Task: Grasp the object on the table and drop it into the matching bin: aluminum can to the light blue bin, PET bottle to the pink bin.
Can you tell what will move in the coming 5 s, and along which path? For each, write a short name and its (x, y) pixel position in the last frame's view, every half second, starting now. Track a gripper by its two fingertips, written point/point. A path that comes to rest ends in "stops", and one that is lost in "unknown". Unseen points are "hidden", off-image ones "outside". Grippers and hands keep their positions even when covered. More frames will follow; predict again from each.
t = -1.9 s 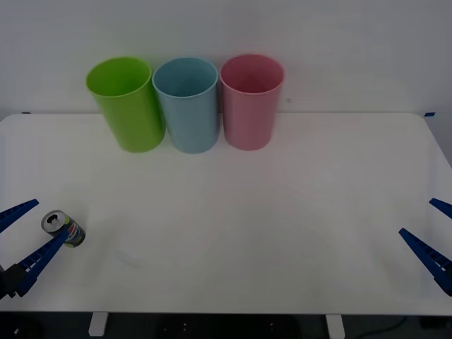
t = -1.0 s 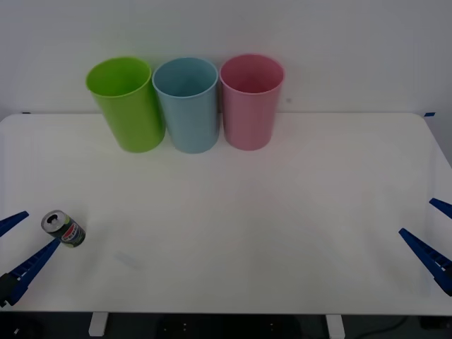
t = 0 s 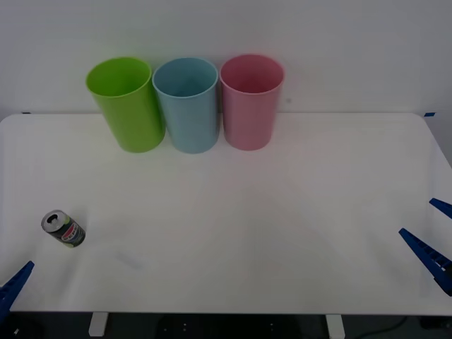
black Pepsi can: (64, 229) (64, 229) (64, 229) (64, 229) (64, 229) (64, 229) (64, 228) (64, 227) (63, 224) (63, 209) (62, 186)
robot's left gripper: (27, 264)/outside (44, 266)/(2, 259) (58, 256)/(19, 251) (71, 245)/(34, 239) (82, 232)/(46, 227) (89, 223)/(53, 217) (84, 220)/(62, 217) (74, 218)/(71, 218) (72, 218)/(69, 218) (74, 202)/(71, 201) (74, 177)/(71, 177)

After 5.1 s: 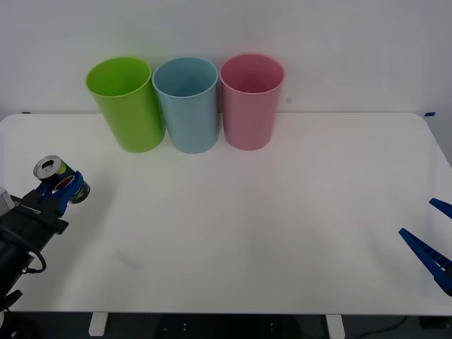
black Pepsi can: (61, 179) (65, 143) (86, 105) (117, 74) (145, 53) (165, 41) (175, 35) (177, 43) hidden hidden hidden
robot's left gripper: (73, 170)/(70, 170) (76, 134)/(73, 133) (97, 96)/(94, 96) (127, 63)/(124, 63) (155, 44)/(152, 44) (172, 34)/(169, 34) (180, 28)/(177, 27) (183, 28)/(177, 28) (197, 30)/(159, 27) (191, 35)/(153, 34) (175, 44)/(137, 45)

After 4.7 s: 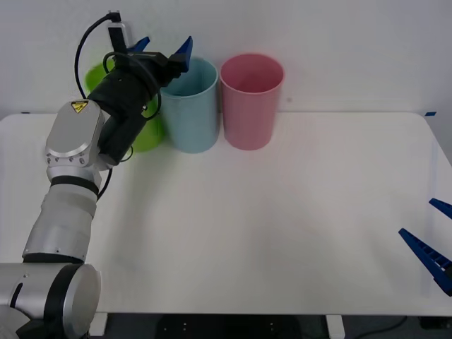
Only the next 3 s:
robot's left gripper: (186, 38)/(148, 38) (163, 50)/(125, 50) (123, 74)/(87, 72) (76, 113)/(40, 105) (42, 157)/(1, 143) (4, 191)/outside outside

